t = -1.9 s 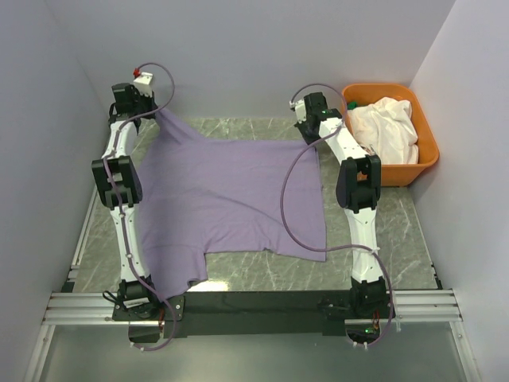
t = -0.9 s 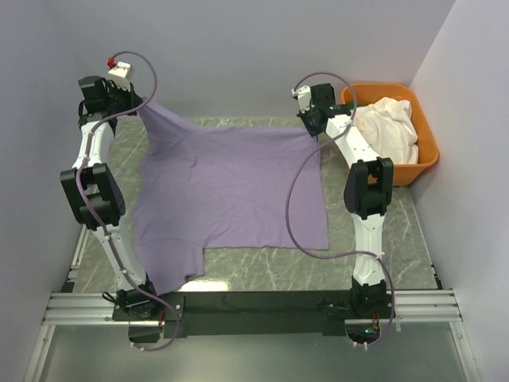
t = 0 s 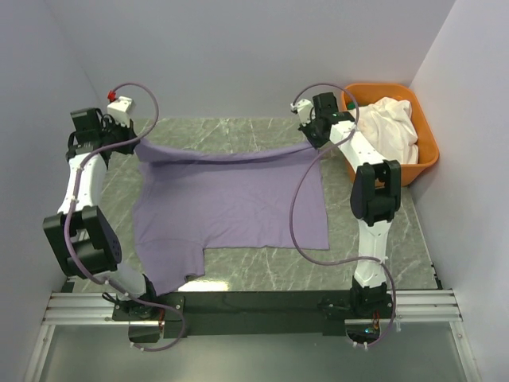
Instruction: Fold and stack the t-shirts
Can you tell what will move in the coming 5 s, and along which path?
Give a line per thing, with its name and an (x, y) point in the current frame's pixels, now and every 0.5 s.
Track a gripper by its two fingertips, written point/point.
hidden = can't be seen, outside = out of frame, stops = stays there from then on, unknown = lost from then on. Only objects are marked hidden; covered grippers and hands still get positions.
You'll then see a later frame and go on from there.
robot's left gripper: (139, 140)/(139, 140) (140, 168)/(140, 168) (144, 190)/(144, 190) (136, 183)/(136, 183) (133, 193)/(141, 198) (148, 186)/(156, 190) (166, 183)/(175, 186) (169, 183)/(178, 187) (168, 185)/(178, 188) (168, 184)/(177, 188) (170, 180)/(180, 184)
robot's right gripper: (314, 145)/(314, 145) (316, 162)/(316, 162) (316, 172)/(316, 172) (317, 173)/(317, 173) (317, 190)/(324, 180) (308, 169)/(310, 167) (311, 184)/(313, 183) (314, 183)/(323, 180) (313, 175)/(320, 173) (316, 183)/(323, 182) (314, 180)/(320, 180)

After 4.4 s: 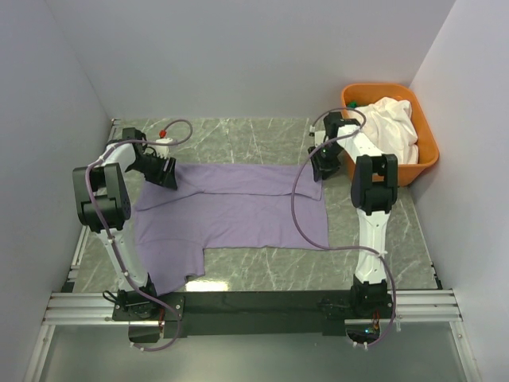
robot's left gripper: (168, 184)/(178, 188) (170, 180)/(180, 184) (169, 181)/(179, 185) (169, 180)/(179, 185) (169, 180)/(179, 185) (169, 180)/(179, 185) (168, 180)/(178, 184) (168, 174)/(178, 179) (176, 176)/(185, 181) (181, 185)/(184, 186) (186, 193)/(186, 193)
robot's right gripper: (315, 180)/(323, 179) (314, 181)/(321, 181) (314, 177)/(322, 177) (317, 176)/(318, 176) (319, 176)/(321, 176) (320, 170)/(320, 170) (321, 166)/(321, 166) (322, 162)/(324, 161) (318, 168)/(330, 167) (318, 171)/(330, 169) (316, 173)/(328, 171)

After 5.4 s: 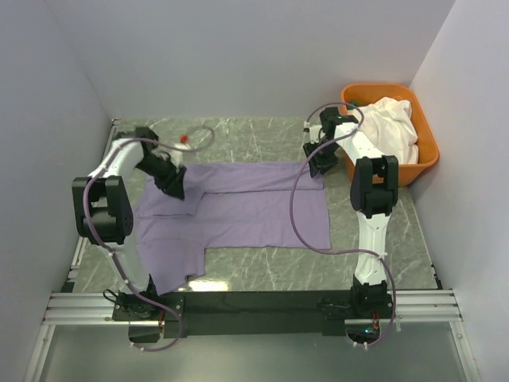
purple t-shirt: (223, 212) (223, 209) (223, 206) (222, 203) (222, 203) (224, 196) stops
robot's left gripper: (180, 193)/(185, 198) (165, 176)/(170, 177) (157, 158)/(163, 159) (149, 157)/(158, 158) (156, 175)/(163, 176) (158, 175)/(164, 176) (150, 163)/(161, 168) (150, 228)/(157, 237) (153, 250)/(158, 263) (148, 225)/(154, 236) (150, 227)/(155, 236)
robot's right gripper: (311, 177)/(319, 174) (304, 173)/(307, 172) (309, 158)/(311, 156) (308, 155)/(311, 152) (304, 180)/(305, 179) (306, 166)/(307, 165) (308, 169)/(318, 158) (320, 225)/(324, 218) (320, 232)/(325, 223) (320, 229)/(325, 221) (323, 226)/(323, 226)

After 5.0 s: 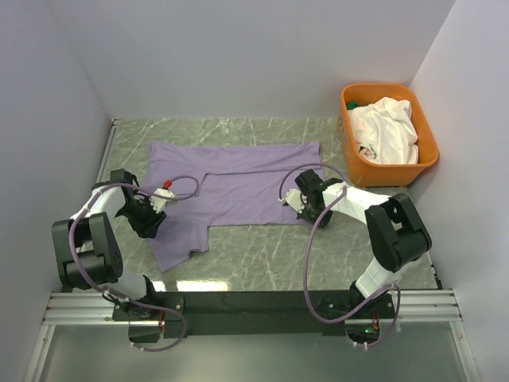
purple t-shirt: (225, 192) (225, 192) (227, 190) (228, 189) (228, 189) (228, 189) (228, 187) (229, 182) (230, 176) (230, 173) (231, 171)
robot's left gripper: (150, 227)/(155, 236) (151, 234)/(151, 234) (148, 223)/(148, 223) (146, 206)/(146, 206) (146, 208)/(146, 208) (146, 210)/(146, 210) (145, 207)/(145, 207) (144, 196)/(144, 196) (144, 176)/(144, 176) (148, 172)/(148, 172) (149, 166)/(149, 166)
robot's right gripper: (323, 226)/(323, 226) (324, 224)/(324, 224) (325, 214)/(325, 214) (326, 201)/(326, 201) (324, 223)/(327, 217) (325, 230)/(327, 224) (328, 222)/(328, 222) (327, 199)/(327, 199) (328, 179)/(328, 179) (324, 171)/(324, 171) (324, 162)/(324, 162)

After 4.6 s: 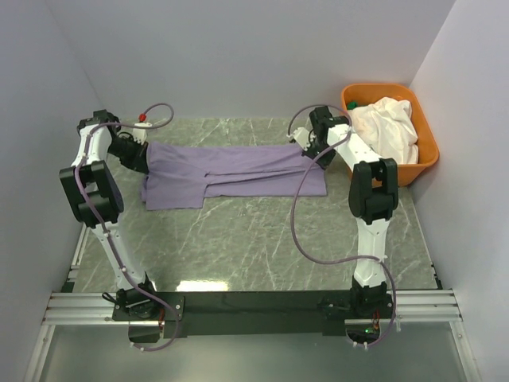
purple t-shirt: (231, 173) (231, 170) (231, 170) (231, 170) (231, 172) (234, 189) stops
robot's left gripper: (149, 172)/(149, 172) (151, 166)/(151, 166) (141, 170)/(150, 172) (139, 190)/(148, 190) (146, 196)/(146, 196) (139, 211)/(142, 211) (161, 214)/(164, 220) (189, 217)/(191, 224) (191, 219)/(192, 224) (190, 220)/(190, 220) (178, 176)/(178, 176)
robot's right gripper: (324, 169)/(324, 169) (324, 164)/(324, 164) (323, 170)/(329, 163) (317, 185)/(324, 181) (321, 189)/(322, 188) (332, 206)/(333, 205) (326, 195)/(331, 192) (327, 198)/(331, 195) stops

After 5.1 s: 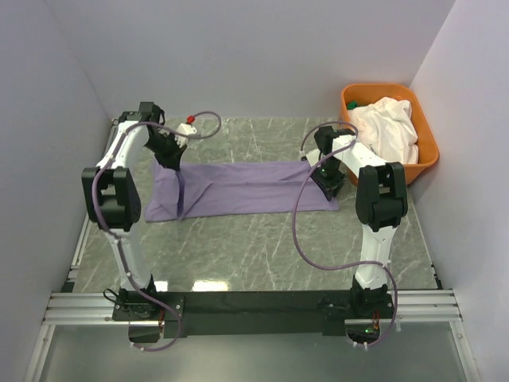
purple t-shirt: (236, 189) (236, 188) (236, 188) (236, 187) (236, 187) (236, 187) (237, 189) (238, 196) (239, 198) (239, 202) (228, 197)
robot's left gripper: (180, 169)/(180, 169) (175, 147)/(181, 154) (175, 183)/(181, 191) (183, 181)/(183, 181) (174, 157)/(181, 162) (165, 154)/(172, 157) (177, 166)/(184, 166) (170, 140)/(181, 141) (166, 169)/(174, 168) (168, 180)/(173, 178) (173, 149)/(185, 148)
robot's right gripper: (329, 200)/(333, 198) (327, 197)/(331, 195) (326, 197)/(329, 195) (326, 196)/(328, 195) (325, 196)/(328, 194) (321, 190)/(323, 189) (315, 195)/(317, 194) (298, 237)/(299, 235) (310, 201)/(311, 200) (312, 234)/(313, 233) (287, 228)/(288, 227)

